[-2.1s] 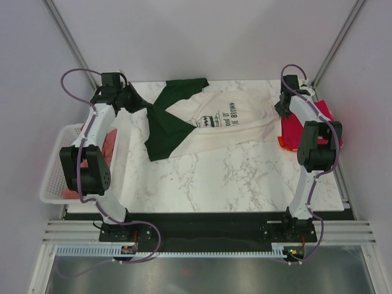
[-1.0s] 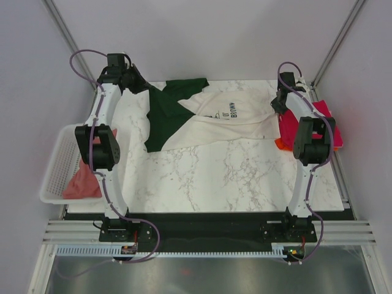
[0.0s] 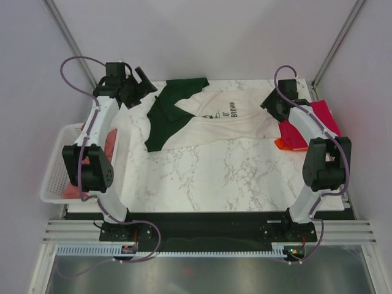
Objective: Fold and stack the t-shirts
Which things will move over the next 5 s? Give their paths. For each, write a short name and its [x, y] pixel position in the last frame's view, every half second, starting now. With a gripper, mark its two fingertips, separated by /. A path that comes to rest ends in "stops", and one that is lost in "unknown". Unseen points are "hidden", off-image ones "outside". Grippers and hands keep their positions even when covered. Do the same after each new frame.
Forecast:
cream t-shirt with green sleeves: [208, 115] [208, 115] [208, 115] [208, 115] [208, 115] [208, 116] [207, 120] [205, 127] [205, 132] stops
robot's left gripper: [141, 102]/[155, 90] [141, 146]/[153, 135] [153, 159]/[162, 149] [155, 158]/[161, 148] [154, 157]/[160, 147] [152, 141]/[152, 141] [140, 136]/[140, 136] [138, 157]/[138, 157] stops
robot's right gripper: [263, 108]/[274, 116] [263, 132]/[272, 140] [264, 139]/[271, 148] [269, 133]/[269, 133] [268, 132]/[268, 132] [271, 128]/[271, 128] [275, 136]/[275, 136] [274, 152]/[282, 161] [268, 159]/[275, 168] [274, 161]/[274, 161] [276, 161]/[282, 169]

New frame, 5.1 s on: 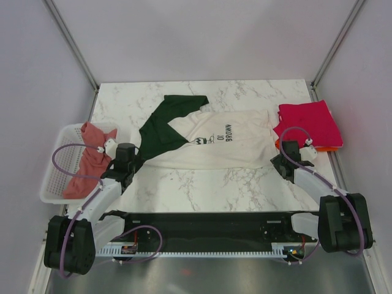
cream t-shirt with green sleeves: [206, 135] [207, 133] [207, 131] [204, 123] [205, 108] [202, 93] [196, 82] [200, 105] [208, 132] [206, 140] [205, 145]
robot's left gripper: [138, 159]/[138, 159] [138, 160]/[138, 160] [136, 149]/[136, 149] [131, 109]/[131, 109] [86, 73]/[86, 73] [121, 55]/[121, 55] [109, 15]/[109, 15] [143, 126]/[143, 126] [140, 147]/[140, 147] [138, 174]/[144, 166] [134, 156]/[147, 145]
robot's right gripper: [275, 162]/[281, 169] [277, 162]/[277, 162] [289, 146]/[289, 146] [298, 116]/[298, 116] [337, 79]/[337, 79] [303, 66]/[303, 66] [312, 35]/[312, 35] [276, 130]/[276, 130] [282, 153]/[282, 153] [284, 163]/[293, 176] [282, 139]/[293, 149]

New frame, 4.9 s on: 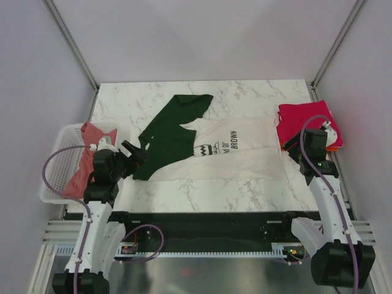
robot's left gripper: [135, 163]/[147, 152] [151, 118]/[164, 109] [171, 102]/[181, 95] [171, 97]/[181, 89] [175, 95]/[184, 88] [180, 100]/[186, 94] [180, 101]/[185, 95] [184, 99]/[184, 99] [182, 96]/[182, 96] [177, 81]/[177, 81] [171, 92]/[171, 92]
robot's right gripper: [285, 143]/[295, 154] [266, 121]/[276, 126] [265, 110]/[273, 113] [266, 114]/[276, 118] [267, 116]/[275, 119] [271, 117]/[271, 117] [271, 117]/[271, 117] [271, 117]/[271, 117] [271, 117]/[271, 117] [270, 114]/[270, 114] [272, 118]/[272, 118]

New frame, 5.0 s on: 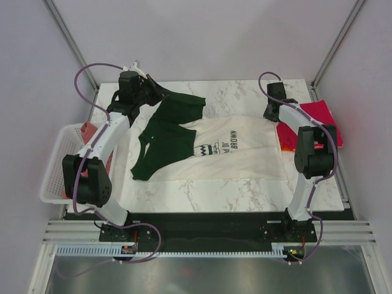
cream t-shirt with green sleeves: [205, 144] [205, 149] [207, 154] stops
robot's left gripper: [170, 92]/[170, 92] [165, 109]/[165, 109] [161, 126]/[161, 126] [162, 144]/[162, 144] [164, 158]/[164, 158] [165, 160]/[165, 160] [166, 155]/[166, 155] [168, 154]/[168, 154] [175, 151]/[175, 151] [161, 147]/[161, 147] [159, 144]/[159, 144]
robot's right gripper: [272, 119]/[272, 119] [275, 127]/[275, 127] [278, 136]/[278, 136] [275, 144]/[284, 148] [234, 145]/[243, 147] [208, 160]/[219, 162] [185, 171]/[194, 171] [188, 170]/[196, 170] [198, 166]/[208, 166] [186, 166]/[194, 166] [175, 174]/[184, 173]

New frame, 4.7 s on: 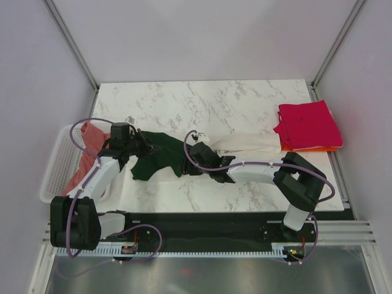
robot's left gripper: [160, 148]/[160, 148] [159, 140]/[159, 140] [160, 140]/[160, 140] [160, 141]/[160, 141] [162, 166]/[162, 166] [168, 181]/[168, 181] [168, 181]/[168, 181] [168, 184]/[168, 184] [168, 183]/[168, 183] [169, 181]/[169, 181] [173, 172]/[173, 172]
robot's right gripper: [179, 168]/[186, 168] [171, 175]/[180, 173] [179, 169]/[180, 169] [187, 170]/[187, 170] [201, 177]/[201, 177] [207, 180]/[207, 180] [206, 186]/[213, 181] [209, 182]/[212, 180] [199, 174]/[199, 174] [196, 175]/[196, 175] [195, 170]/[201, 168]

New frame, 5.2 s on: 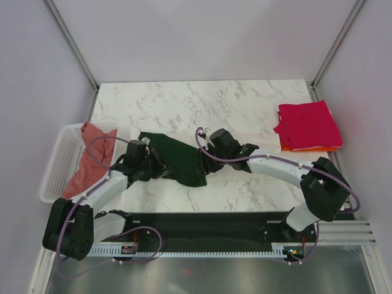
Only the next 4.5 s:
robot's left gripper: [174, 169]/[174, 169] [171, 166]/[171, 166] [169, 167]/[169, 167] [168, 166]/[168, 166] [168, 167]/[168, 167] [164, 167]/[168, 162] [157, 168]/[167, 159] [160, 164]/[170, 157] [164, 167]/[173, 162] [165, 166]/[172, 162]
robot's right gripper: [197, 172]/[204, 169] [203, 183]/[212, 178] [195, 185]/[202, 177] [187, 185]/[192, 175] [188, 181]/[189, 179] [188, 177]/[188, 177] [189, 169]/[189, 169] [191, 164]/[194, 160] [191, 161]/[196, 155] [192, 169]/[194, 167]

